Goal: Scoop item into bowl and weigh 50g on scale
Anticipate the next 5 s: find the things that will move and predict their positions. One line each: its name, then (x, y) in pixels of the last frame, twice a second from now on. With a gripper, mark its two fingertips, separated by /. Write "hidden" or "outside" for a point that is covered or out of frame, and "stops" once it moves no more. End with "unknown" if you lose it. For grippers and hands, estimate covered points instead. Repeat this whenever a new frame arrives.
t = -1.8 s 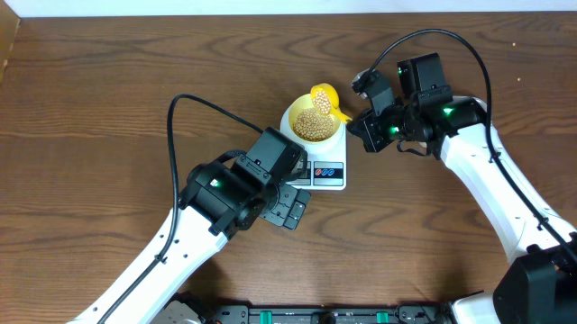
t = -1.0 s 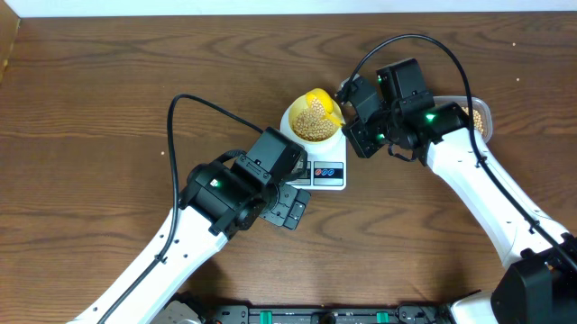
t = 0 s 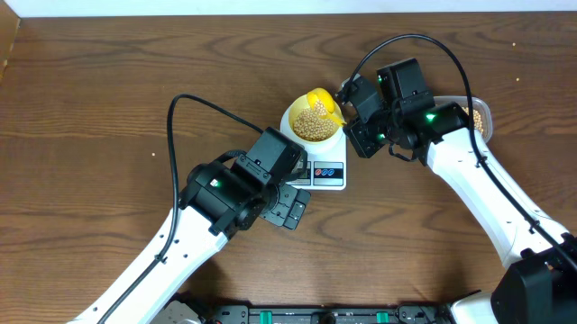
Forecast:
yellow measuring scoop: (326, 106) (325, 108) (343, 100) (362, 93) (397, 98) (432, 104) (453, 110) (448, 111) (444, 113) (426, 113) (350, 103)
robot's right gripper: (346, 130)/(346, 130) (343, 132)/(343, 132) (357, 124)/(357, 124) (381, 117)/(381, 117) (448, 117)/(448, 117) (467, 125)/(467, 125) (458, 133)/(458, 133) (461, 142)/(461, 142) (471, 145)/(471, 145) (429, 132)/(429, 132) (367, 128)/(367, 128)

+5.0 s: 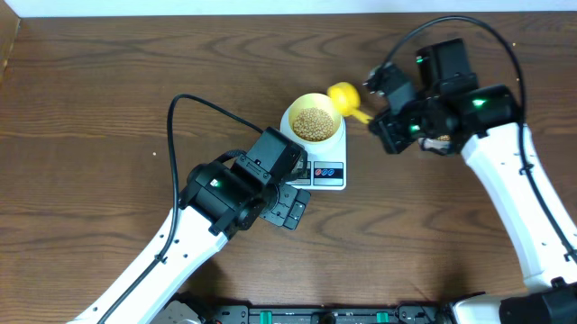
yellow measuring scoop: (350, 103) (322, 120) (325, 119) (325, 119) (322, 120) (320, 125) (316, 128) (319, 123) (319, 120) (327, 107) (328, 91)
robot's right gripper: (367, 128)/(367, 128) (345, 137)/(345, 137) (346, 135)/(346, 135) (345, 135)/(345, 135) (344, 134)/(344, 134) (340, 139)/(340, 139) (335, 146)/(335, 146) (338, 140)/(338, 140) (337, 137)/(337, 137) (347, 128)/(347, 128) (349, 115)/(349, 115)

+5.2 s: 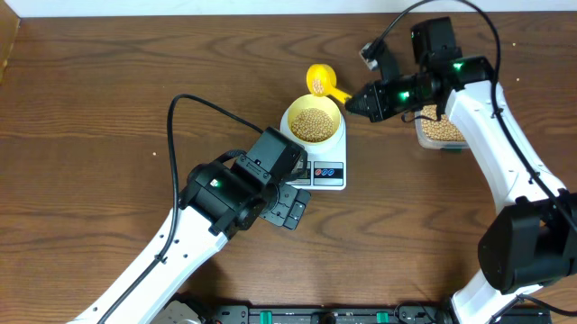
yellow measuring scoop: (328, 85) (329, 90) (330, 102) (331, 108) (333, 105) (330, 104) (327, 104) (325, 104) (322, 104) (328, 100) (342, 93)
robot's right gripper: (348, 105)/(348, 105) (351, 111)/(351, 111) (353, 122)/(353, 122) (352, 127)/(352, 127) (354, 122)/(354, 122) (349, 122)/(349, 122) (347, 122)/(347, 122) (350, 119)/(350, 119) (345, 122)/(345, 122) (348, 118)/(348, 118) (359, 113)/(359, 113)

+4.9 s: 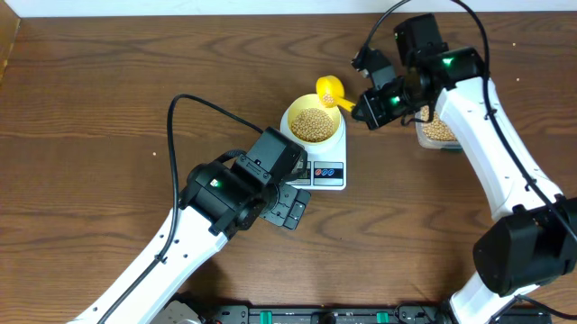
yellow measuring scoop: (336, 95) (362, 84) (420, 66) (446, 76) (464, 91) (473, 102) (484, 108) (469, 112) (458, 117) (456, 122) (456, 128)
robot's right gripper: (356, 114)/(356, 114) (383, 104)/(383, 104) (438, 90)/(438, 90) (452, 100)/(452, 100) (472, 114)/(472, 114) (481, 123)/(481, 123) (492, 130)/(492, 130) (460, 131)/(460, 131) (468, 140)/(468, 140) (462, 146)/(462, 146) (449, 150)/(472, 147)

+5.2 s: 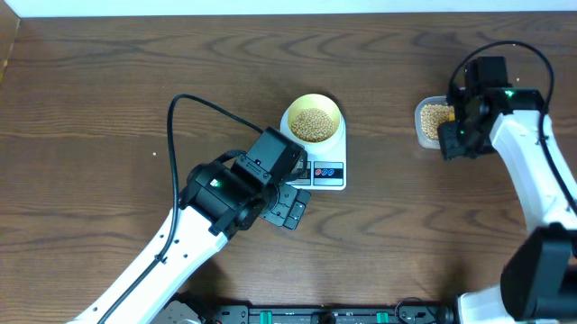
robot's right gripper: (445, 147)/(475, 143) (440, 139)/(492, 132) (438, 150)/(489, 144) (456, 169)/(514, 169) (448, 193)/(502, 196) (441, 186)/(493, 187) (414, 195)/(460, 185) (423, 193)/(471, 185) (431, 187)/(481, 185) stops

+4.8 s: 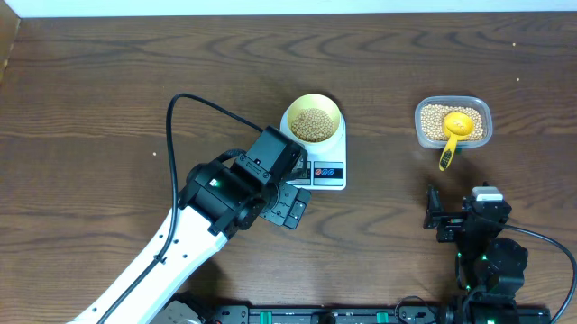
robot's left gripper: (255, 182)/(298, 203) (255, 182)/(298, 203) (252, 187)/(294, 208) (225, 180)/(272, 197) (128, 154)/(186, 151) (151, 166)/(203, 167) (183, 172)/(228, 179) (187, 180)/(230, 187) stops

